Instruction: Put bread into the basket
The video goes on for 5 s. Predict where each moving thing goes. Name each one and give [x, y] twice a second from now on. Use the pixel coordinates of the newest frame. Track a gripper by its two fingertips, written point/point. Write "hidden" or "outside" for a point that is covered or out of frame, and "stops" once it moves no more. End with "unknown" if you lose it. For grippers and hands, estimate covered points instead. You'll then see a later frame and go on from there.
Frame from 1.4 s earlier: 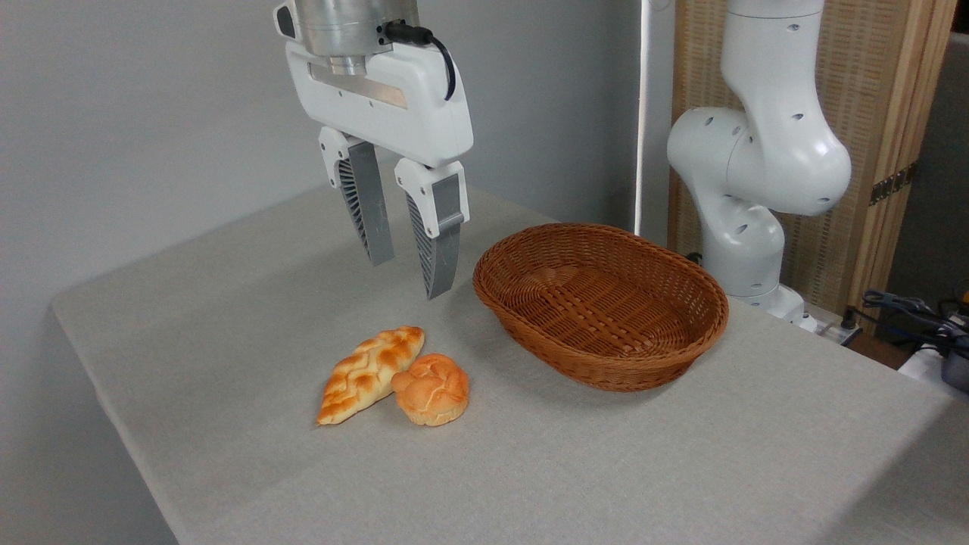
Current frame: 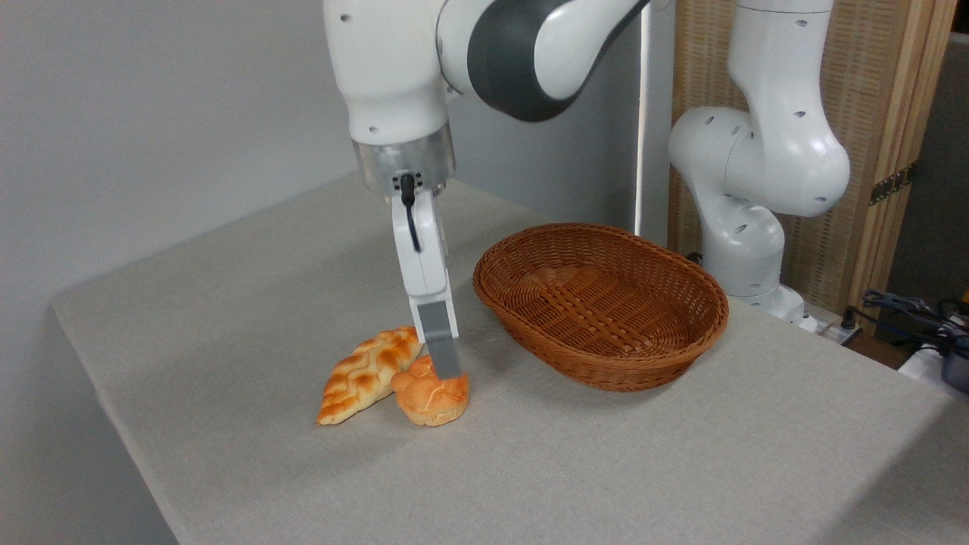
round orange bread bun: [431, 389] [431, 385] [431, 381] [445, 353] [481, 298] [556, 291] [612, 318] [610, 329] stops
white robot gripper with gray fingers: [441, 332]/[448, 377] [440, 350]/[442, 389] [439, 369]/[436, 400] [450, 344]/[449, 369] [486, 292]/[491, 310] [561, 285]/[565, 303] [604, 283]/[610, 315] [592, 283]/[598, 315] [428, 265]/[478, 303] [382, 270]/[440, 304] [371, 271]/[431, 303]

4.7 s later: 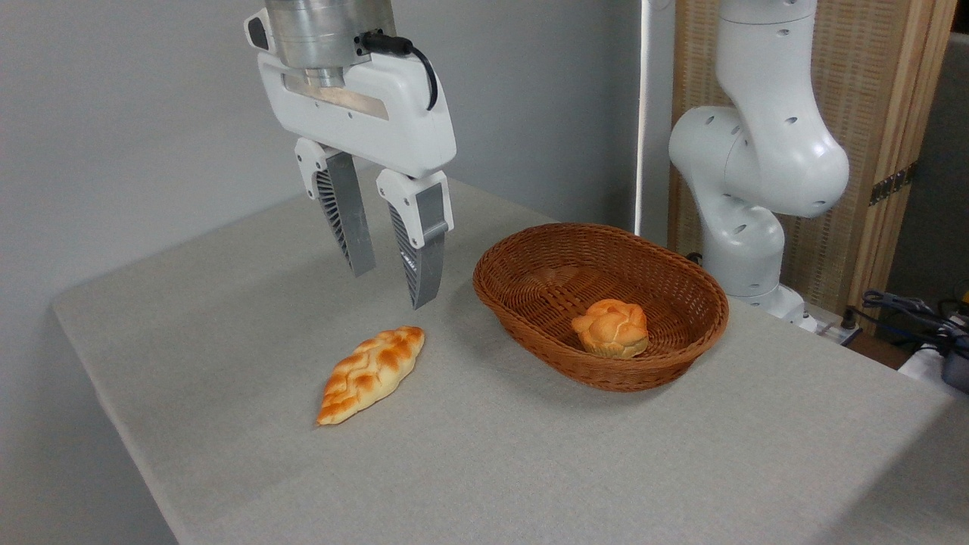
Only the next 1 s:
white robot gripper with gray fingers: [363, 272]/[424, 304] [376, 270]/[436, 302] [390, 267]/[447, 300]

